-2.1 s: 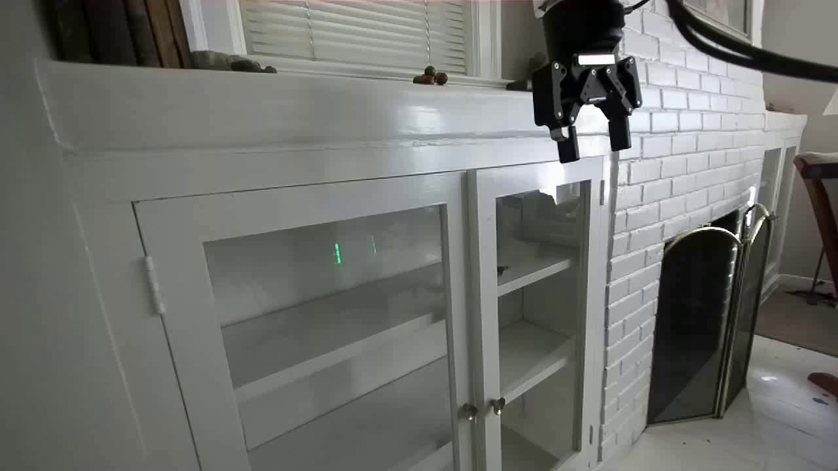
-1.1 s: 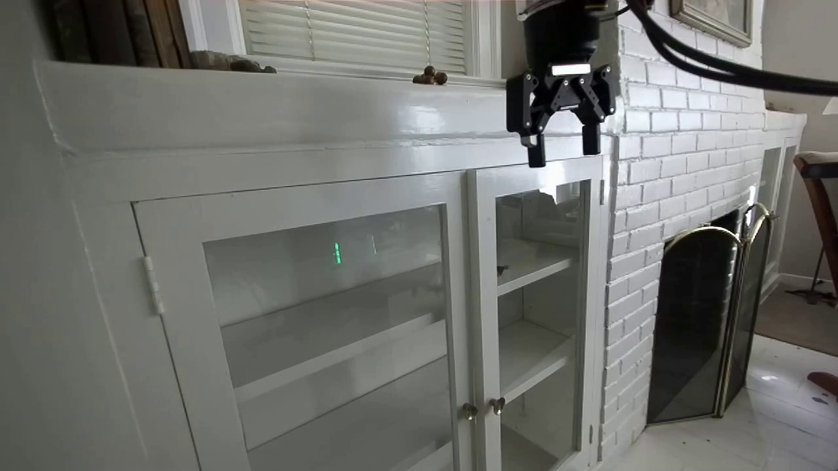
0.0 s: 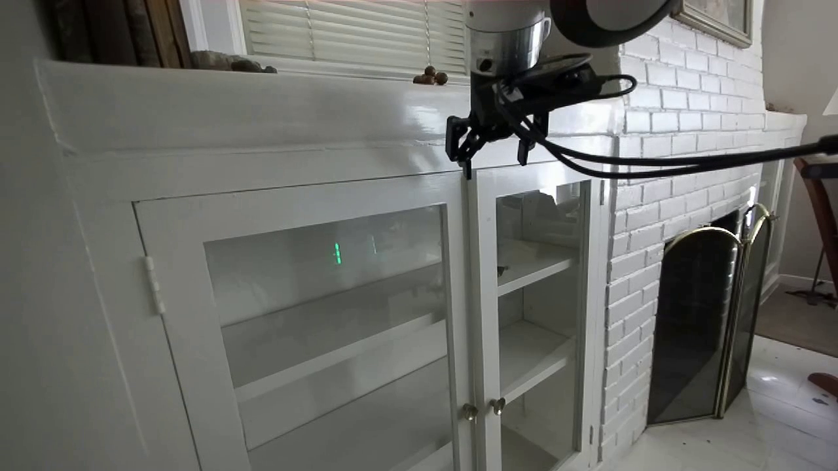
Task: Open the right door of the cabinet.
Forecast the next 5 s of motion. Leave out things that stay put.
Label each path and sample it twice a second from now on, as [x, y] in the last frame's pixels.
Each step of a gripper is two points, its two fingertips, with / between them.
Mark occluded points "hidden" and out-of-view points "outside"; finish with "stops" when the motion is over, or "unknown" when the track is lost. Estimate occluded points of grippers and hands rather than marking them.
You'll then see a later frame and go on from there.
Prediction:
white glass-paned cabinet door: [540, 338] [540, 338] [540, 338] [540, 338] [540, 338] [540, 338] [540, 338] [540, 338] [542, 339] [554, 343] [575, 348]
gripper: [519, 161]/[469, 174] [517, 155]/[468, 164] [519, 159]/[470, 169] [522, 164]/[474, 174] [524, 172]/[477, 182] [522, 176]/[474, 185] [521, 174]/[474, 184] [520, 174]/[474, 183] [528, 173]/[480, 182] [558, 171]/[505, 182] [622, 160]/[558, 179]

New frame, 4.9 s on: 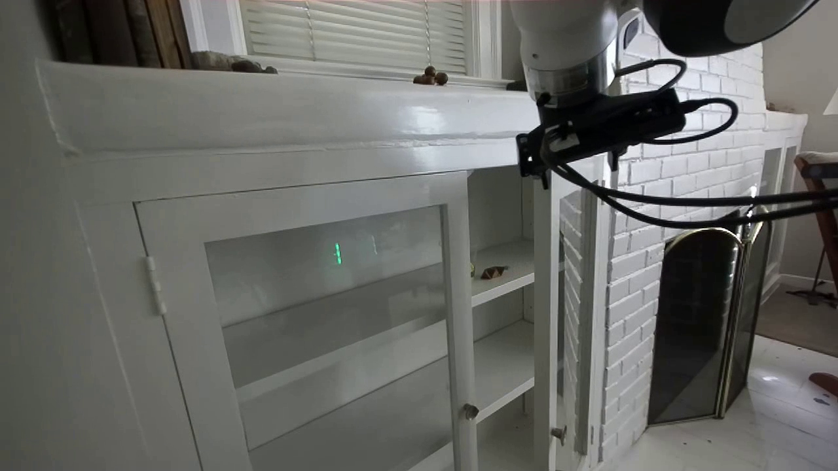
white glass-paned cabinet door: [570, 347] [592, 350] [603, 352] [605, 352] [615, 352] [628, 352] [644, 352] [660, 352] [681, 349] [696, 347] [706, 345]
gripper: [607, 164]/[546, 181] [625, 165]/[555, 185] [568, 175]/[508, 187] [584, 191]/[538, 201] [608, 190]/[569, 204] [633, 178]/[593, 195] [653, 173]/[612, 189] [676, 172]/[633, 188] [709, 161]/[662, 180] [745, 156]/[693, 177] [781, 152]/[723, 173]

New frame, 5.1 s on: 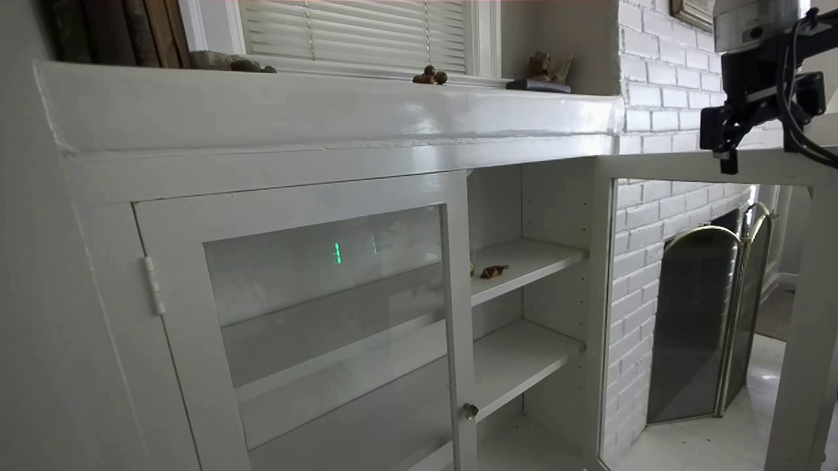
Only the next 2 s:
gripper: [791, 150]/[731, 171] [833, 140]/[765, 162] outside/[780, 151] [774, 111]/[716, 134] [676, 118]/[627, 126]

